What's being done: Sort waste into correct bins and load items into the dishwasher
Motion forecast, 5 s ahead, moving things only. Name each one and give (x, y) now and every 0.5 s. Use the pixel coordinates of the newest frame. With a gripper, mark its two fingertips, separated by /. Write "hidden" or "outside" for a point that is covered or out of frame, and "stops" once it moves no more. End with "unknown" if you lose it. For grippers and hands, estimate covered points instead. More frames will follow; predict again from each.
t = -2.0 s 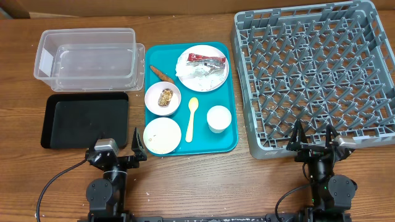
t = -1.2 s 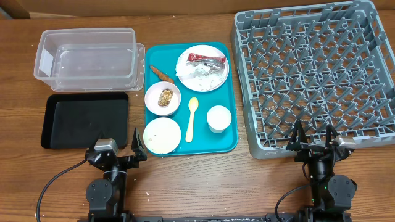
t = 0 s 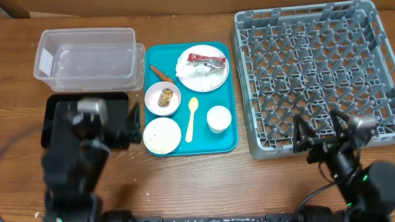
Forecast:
pink bowl: (162, 99) (162, 99) (162, 99) (162, 99) (164, 93) (130, 87) (94, 111) (88, 111) (78, 89) (163, 72) (164, 97)
brown food scrap: (165, 97) (165, 97) (165, 97) hidden hidden hidden (91, 115) hidden (93, 134) hidden (93, 134)
robot's left gripper: (98, 97)/(137, 101) (142, 63)/(174, 71) (169, 94)/(188, 97) (178, 100)/(181, 101) (182, 93)/(182, 93) (136, 85)/(137, 85) (100, 104)/(100, 104) (89, 112)/(89, 112) (79, 84)/(79, 84) (179, 80)/(179, 80) (181, 102)/(181, 102)
robot's right gripper: (296, 115)/(331, 109) (293, 102)/(327, 101) (285, 103)/(315, 106) (283, 105)/(312, 109) stops

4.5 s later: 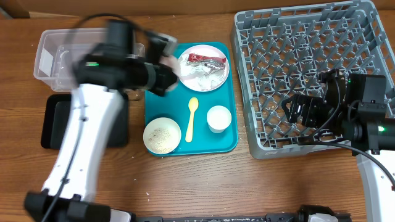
pink bowl: (163, 72) (164, 97) (164, 97) (164, 98) (164, 98) (164, 98) (164, 98) (164, 98) hidden (164, 98) (164, 98)
white bowl: (162, 136) (162, 136) (162, 136) (162, 136) (162, 136) (161, 135) (160, 135) (161, 131) (155, 114) (108, 109) (114, 108)
white rice: (162, 138) (162, 138) (162, 138) (162, 138) (162, 138) (161, 137) (160, 137) (161, 133) (154, 118) (105, 117) (112, 125)
robot's left gripper: (179, 80)/(179, 80) (181, 102)/(181, 102) (170, 96)/(184, 99) (164, 116)/(181, 117) (171, 139)/(183, 142) (177, 144)/(178, 144) (176, 141)/(181, 143) (177, 142)/(177, 142) (175, 114)/(176, 114) (120, 104)/(120, 104) (115, 104)/(115, 104)

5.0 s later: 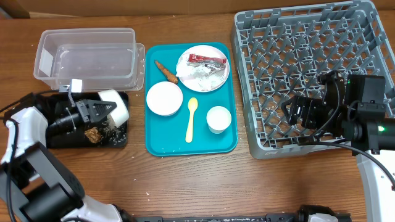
white bowl: (114, 108) (117, 108) (114, 106) (110, 92) (157, 117) hidden hidden (170, 134) stops
red foil wrapper: (207, 61) (207, 61) (207, 61) (207, 61) (207, 61) (207, 61) (207, 61) (207, 61) (207, 61) (210, 61) (213, 54)
crumpled white napkin: (209, 78) (209, 78) (209, 78) (209, 78) (209, 78) (209, 78) (209, 78) (209, 78) (209, 78) (210, 77) (207, 66)
robot's left gripper: (115, 104)/(115, 104) (112, 101)/(112, 101) (105, 102)/(105, 101) (114, 93)/(114, 93) (173, 121)/(173, 121) (183, 141)/(183, 142) (174, 141)/(185, 146) (179, 49)/(211, 54) (193, 53)/(217, 65) (197, 72)/(210, 80) (202, 78)/(202, 78)

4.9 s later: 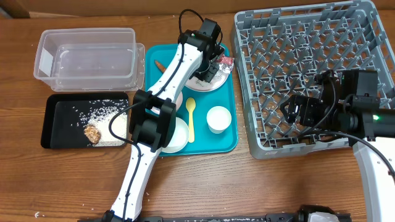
red foil wrapper: (218, 62) (194, 24) (186, 25) (183, 26) (183, 26) (183, 26) (183, 26) hidden hidden (177, 28) (147, 38)
crumpled white napkin: hidden (175, 44) (114, 52) (83, 63) (78, 67) stops
crumpled white napkin: (211, 75) (188, 31) (131, 41) (113, 55) (117, 61) stops
robot's left gripper: (204, 76)/(204, 76) (173, 34)/(173, 34) (103, 35)/(103, 35) (100, 45)/(127, 40) outside/(200, 6) (166, 18)/(188, 22) (172, 25)/(189, 29) (177, 27)/(191, 30) (183, 31)/(186, 31) (184, 26)/(184, 26) (137, 32)/(137, 32)

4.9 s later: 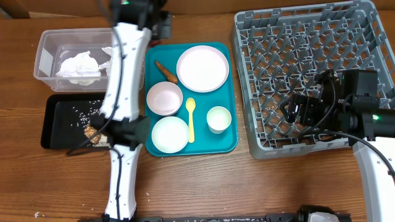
red foil wrapper: (156, 34) (112, 57) (104, 60) stops
white cup: (218, 119) (218, 119) (218, 119) (218, 119) (216, 118) (217, 112) (224, 93) (228, 76) (227, 75) (226, 72) (264, 92)
robot's left gripper: (150, 32)/(150, 32) (101, 53)/(118, 47) (115, 38)/(142, 32) (161, 73)/(187, 76) (197, 109)/(214, 115) (205, 112)/(205, 112) (206, 81)/(206, 81) (217, 74)/(217, 74) (217, 74)/(217, 74) (218, 75)/(218, 74) (218, 79)/(219, 78)
robot's right gripper: (281, 107)/(311, 112) (281, 109)/(309, 114) (280, 110)/(309, 115) (280, 110)/(309, 115) (280, 110)/(309, 115) (280, 110)/(309, 115) (264, 94)/(282, 93) (234, 88)/(245, 75) (222, 85)/(231, 75) (224, 82)/(232, 73) (255, 84)/(269, 82)

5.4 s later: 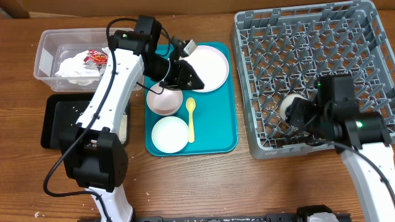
white bowl: (170, 134) (170, 134) (170, 134) (170, 134) (177, 125) (211, 76) (245, 28) (266, 15) (268, 26) (256, 39) (254, 44)
white cup: (294, 108) (291, 132) (291, 135) hidden hidden hidden (291, 135) hidden hidden (291, 135) hidden
robot's left gripper: (200, 86)/(204, 85) (173, 88)/(180, 89) (166, 83)/(174, 84) (164, 101)/(173, 102) (98, 85)/(117, 77) (90, 90)/(122, 76) stops
robot's right gripper: (288, 111)/(308, 119) (285, 125)/(310, 134) (284, 105)/(315, 117) (243, 101)/(274, 106) (182, 128)/(199, 127) (196, 134)/(197, 134) (267, 56)/(267, 57) (292, 21)/(292, 21) (281, 32)/(281, 32) (246, 41)/(261, 39) (214, 65)/(235, 53)

